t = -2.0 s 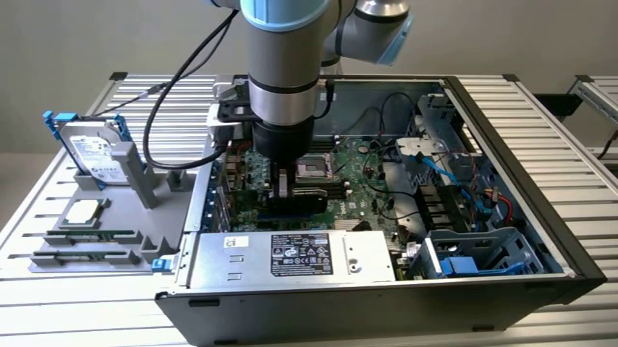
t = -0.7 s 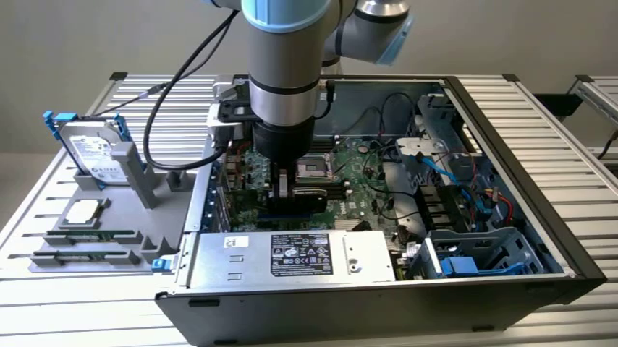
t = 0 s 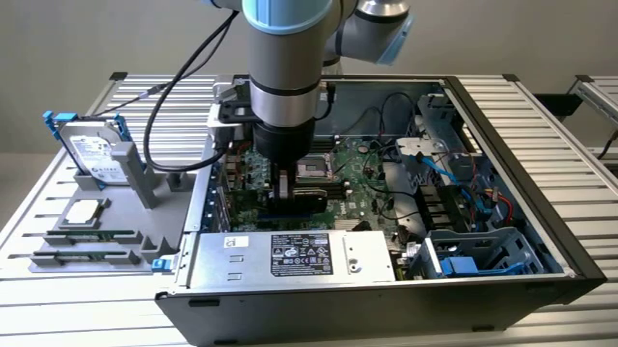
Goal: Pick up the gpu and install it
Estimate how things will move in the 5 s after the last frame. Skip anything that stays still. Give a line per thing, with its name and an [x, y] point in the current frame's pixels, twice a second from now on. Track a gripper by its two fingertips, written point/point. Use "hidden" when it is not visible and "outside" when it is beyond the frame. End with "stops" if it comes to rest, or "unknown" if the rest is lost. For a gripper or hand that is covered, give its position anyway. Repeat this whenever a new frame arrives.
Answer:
gripper: [282, 198]/[282, 206] [283, 198]/[283, 206] [283, 197]/[283, 206] [283, 197]/[283, 206] [283, 197]/[283, 206] [283, 197]/[283, 206] [283, 197]/[283, 206] [283, 197]/[283, 206] [282, 193]/[283, 210] [282, 189]/[283, 213] [282, 184]/[283, 212]

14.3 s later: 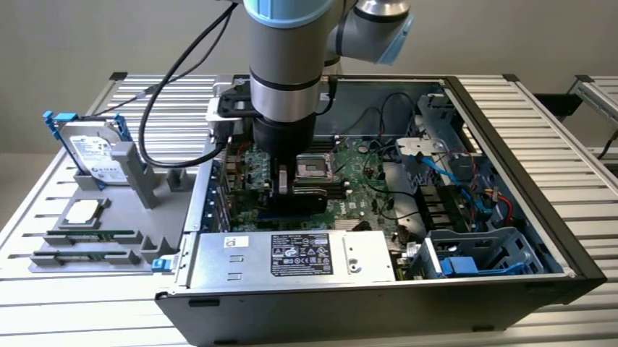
gripper: [281, 191]/[281, 200] [281, 192]/[281, 201] [281, 192]/[281, 201] [281, 192]/[281, 201] [281, 187]/[281, 205] [281, 180]/[281, 208] [281, 172]/[281, 206] [280, 166]/[281, 200] [280, 155]/[281, 189] [280, 144]/[280, 178] [280, 142]/[280, 170]

